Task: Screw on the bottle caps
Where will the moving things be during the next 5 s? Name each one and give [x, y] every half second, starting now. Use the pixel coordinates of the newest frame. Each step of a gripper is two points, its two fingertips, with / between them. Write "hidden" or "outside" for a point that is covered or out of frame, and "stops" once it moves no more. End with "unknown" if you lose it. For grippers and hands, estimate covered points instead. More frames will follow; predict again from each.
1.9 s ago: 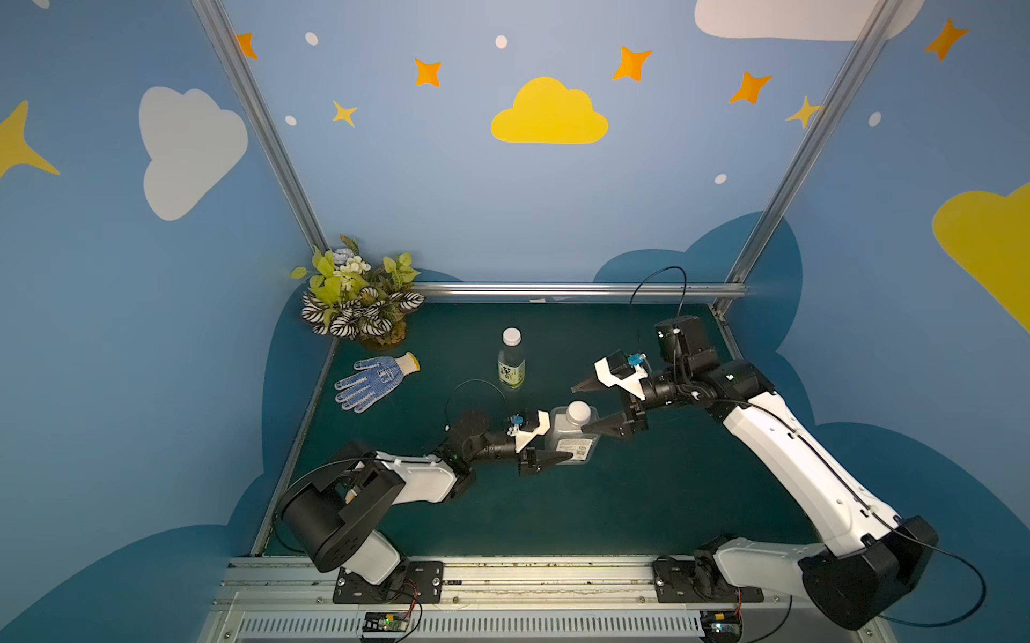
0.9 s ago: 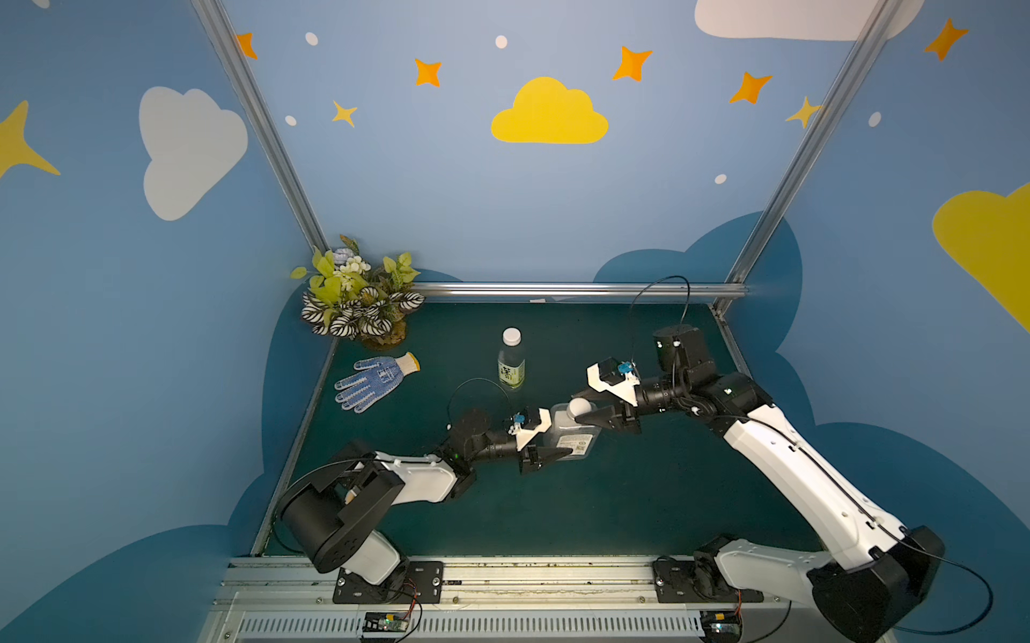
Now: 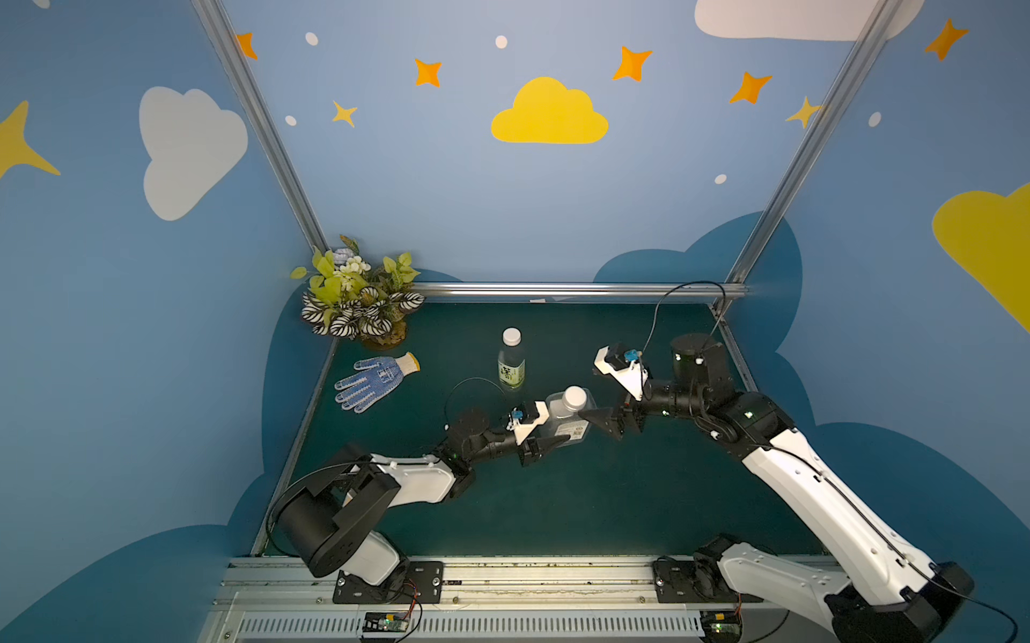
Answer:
right gripper: [578, 415]/[597, 375] [591, 426]/[583, 383] [579, 429]/[571, 397] [576, 422]/[571, 399] [568, 416]/[576, 389] [573, 423]/[585, 382] [585, 426]/[578, 383] [578, 423]/[572, 397] [572, 415]/[570, 394] [566, 405]/[570, 386] [562, 395]/[571, 379]

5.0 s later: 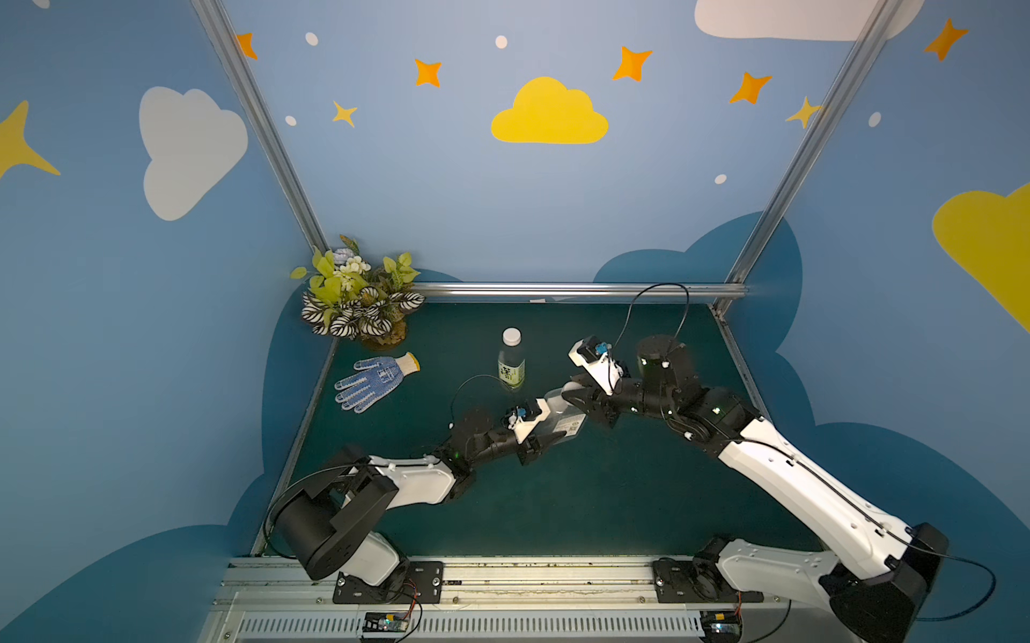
square clear bottle with white cap: [562, 413] [562, 413] [565, 418] [570, 427] [574, 433] [567, 423] [562, 414] [558, 408] [555, 403] [554, 405] [549, 410]
left gripper: [566, 432]/[552, 410] [565, 431]/[550, 410] [567, 437]/[554, 415] [570, 448]/[562, 423] [573, 455]/[567, 427] [569, 442]/[558, 418] [567, 432]/[553, 411] [565, 426]/[547, 407] [560, 420]/[542, 403] [558, 421]/[539, 402] [554, 428]/[538, 407]
right gripper: [562, 395]/[571, 379] [572, 376]/[598, 355] [577, 383]/[599, 360] [577, 407]/[585, 383] [577, 424]/[573, 401] [571, 413]/[573, 392] [564, 402]/[573, 382] [562, 397]/[576, 381] [560, 387]/[576, 379] [560, 378]/[576, 375] [603, 399]/[623, 368]

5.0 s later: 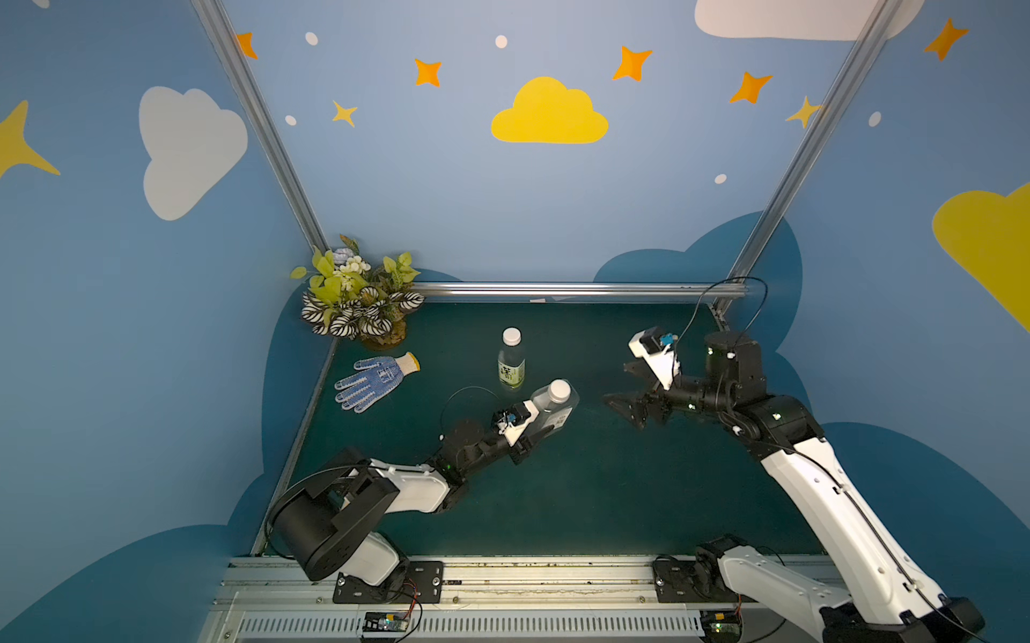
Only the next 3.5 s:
square clear bottle with white cap: [549, 410] [568, 428] [568, 429] [577, 394] [580, 377] stops
left gripper: [554, 428]/[538, 407] [568, 448]/[558, 423] [568, 450]/[558, 424] [549, 441]/[526, 420] [517, 422]/[488, 410] [498, 413]/[466, 404] [465, 404]/[431, 399] [441, 407]/[402, 406]
right gripper: [603, 399]/[623, 368] [578, 439]/[578, 392] [575, 434]/[579, 397] [578, 396]/[589, 372] [577, 377]/[591, 359] [592, 368]/[610, 355] [631, 362]/[656, 358] [646, 393]/[676, 389]

